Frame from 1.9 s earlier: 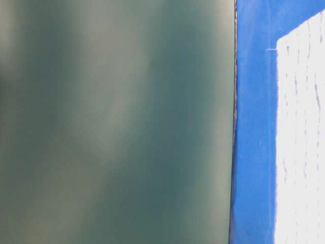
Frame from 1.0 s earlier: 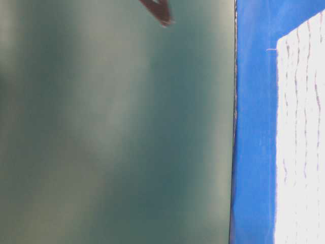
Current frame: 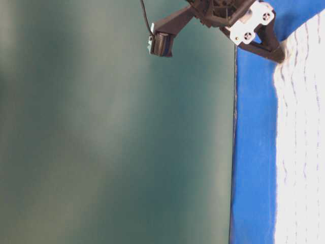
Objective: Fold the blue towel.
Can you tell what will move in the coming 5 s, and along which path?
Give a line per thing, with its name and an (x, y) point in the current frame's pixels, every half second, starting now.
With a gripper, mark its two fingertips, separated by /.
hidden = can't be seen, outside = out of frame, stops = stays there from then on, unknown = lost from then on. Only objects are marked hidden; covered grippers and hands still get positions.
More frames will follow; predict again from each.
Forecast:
white towel with blue stripes: (302, 135) (301, 135) (300, 131) (306, 121) (313, 110) (319, 99) (321, 84) (323, 69) (324, 60) (324, 60) (323, 46)
left gripper: (281, 62)/(283, 58) (278, 63)/(280, 60) (263, 60)/(265, 57) outside outside outside outside outside (309, 21)/(322, 17) (324, 19)/(324, 16) (324, 19)/(324, 15)

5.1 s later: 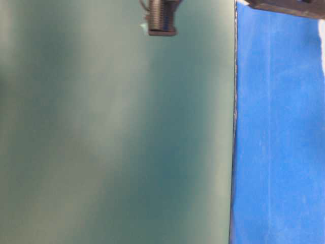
white towel with blue stripes: (323, 43) (291, 89) (270, 122) (259, 145) (254, 129) (265, 43) (279, 86) (279, 104) (282, 112) (291, 123) (291, 123)
left gripper: (324, 18)/(324, 15) (249, 18)/(252, 14) (196, 38)/(200, 34) (177, 83)/(179, 80) (162, 109)/(164, 106) (169, 74)/(171, 71) (201, 102)/(203, 100) (200, 118)/(202, 115) (194, 118)/(197, 114) (154, 91)/(157, 88) (128, 55)/(133, 51)
right gripper: outside outside outside outside (215, 144)/(223, 148) (240, 26)/(248, 30) (314, 112)/(321, 116) (321, 141)/(324, 145) (286, 152)/(301, 160) (184, 194)/(194, 206) (122, 225)/(128, 229)

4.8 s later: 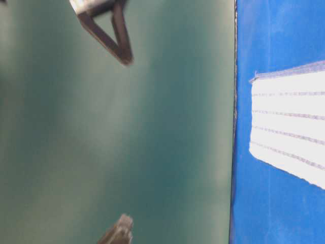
white towel with blue stripes: (291, 123) (291, 123) (291, 123) (291, 123) (291, 123) (290, 123) (287, 126) (279, 129) (277, 130) (289, 129) (302, 127)
left gripper: (126, 65)/(131, 62) (129, 41)/(136, 36) (150, 62)/(154, 60) (233, 86)/(236, 83) (247, 88)/(251, 83) (255, 90)/(258, 84) (249, 94)/(251, 89) (229, 97)/(232, 93) (228, 94)/(231, 91) (263, 88)/(267, 84) (295, 79)/(299, 75)
right gripper: (124, 216)/(130, 220) (119, 237)/(126, 240) (155, 182)/(162, 185) (232, 149)/(236, 151) (247, 142)/(251, 145) (255, 140)/(259, 143) (250, 145)/(253, 148) (233, 149)/(236, 152) (230, 156)/(233, 159) (263, 173)/(268, 176) (295, 182)/(301, 186)

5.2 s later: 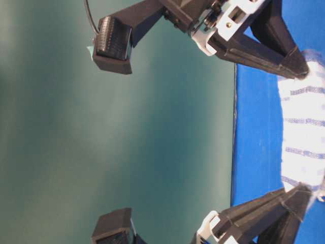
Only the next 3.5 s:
white towel with blue stripes: (305, 127) (305, 132) stops
left gripper: (302, 78)/(307, 74) (300, 85)/(319, 80) (243, 84)/(259, 78) outside outside outside outside outside
right gripper: (302, 185)/(308, 189) (303, 194)/(323, 191) (267, 195)/(295, 211) outside outside outside outside outside

